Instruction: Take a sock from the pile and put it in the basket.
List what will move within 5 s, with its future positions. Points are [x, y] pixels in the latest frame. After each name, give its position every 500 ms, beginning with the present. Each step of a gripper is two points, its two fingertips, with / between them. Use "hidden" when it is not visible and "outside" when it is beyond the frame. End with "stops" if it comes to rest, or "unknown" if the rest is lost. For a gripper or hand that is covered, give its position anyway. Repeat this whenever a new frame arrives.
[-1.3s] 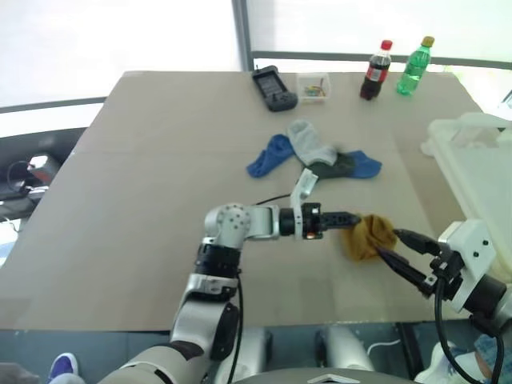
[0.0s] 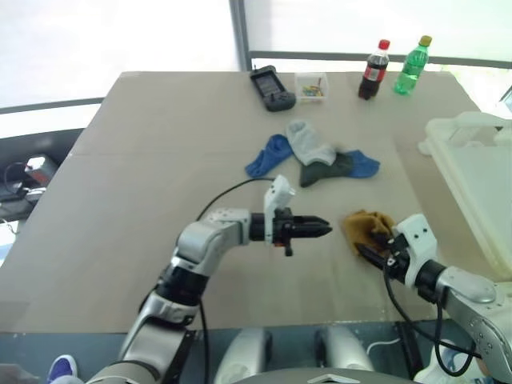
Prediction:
mustard yellow rolled sock: [369, 233] [377, 229] [384, 221] [389, 214] [389, 215] [387, 215] [397, 186] [449, 151] [494, 162] [495, 170] [500, 181]
left gripper: [330, 224]/[333, 230] [311, 213]/[316, 246] [304, 211]/[311, 248] [300, 212]/[309, 248] [297, 212]/[307, 247] [296, 210]/[306, 245] [292, 208]/[305, 242] [293, 202]/[307, 236] [297, 190]/[312, 224] [302, 172]/[317, 208] [302, 165]/[318, 202]
right gripper: [370, 234]/[355, 244] [388, 224]/[366, 239] [396, 214]/[370, 231] [399, 209]/[378, 223] [397, 207]/[380, 217] [388, 215]/[381, 219] [396, 191]/[391, 195] [446, 152]/[441, 157] [492, 159]/[488, 164] [493, 163]/[489, 168] [501, 175]/[491, 187]

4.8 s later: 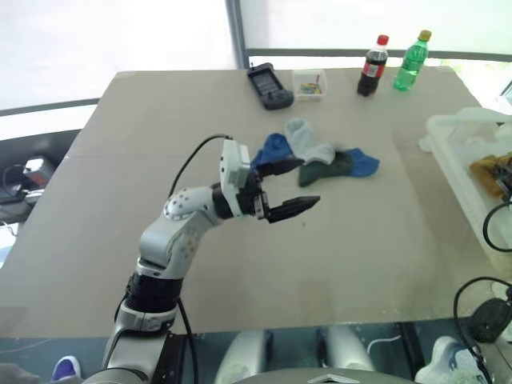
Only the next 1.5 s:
mustard yellow rolled sock: [495, 174] [502, 183] [505, 186] [510, 190]
left gripper: [305, 161]/[321, 198] [291, 171]/[307, 207] [273, 181]/[288, 215] [239, 198]/[256, 229]
right gripper: [494, 166]/[490, 171] [490, 179]/[475, 194] [471, 185]/[447, 207] [457, 197]/[428, 227]

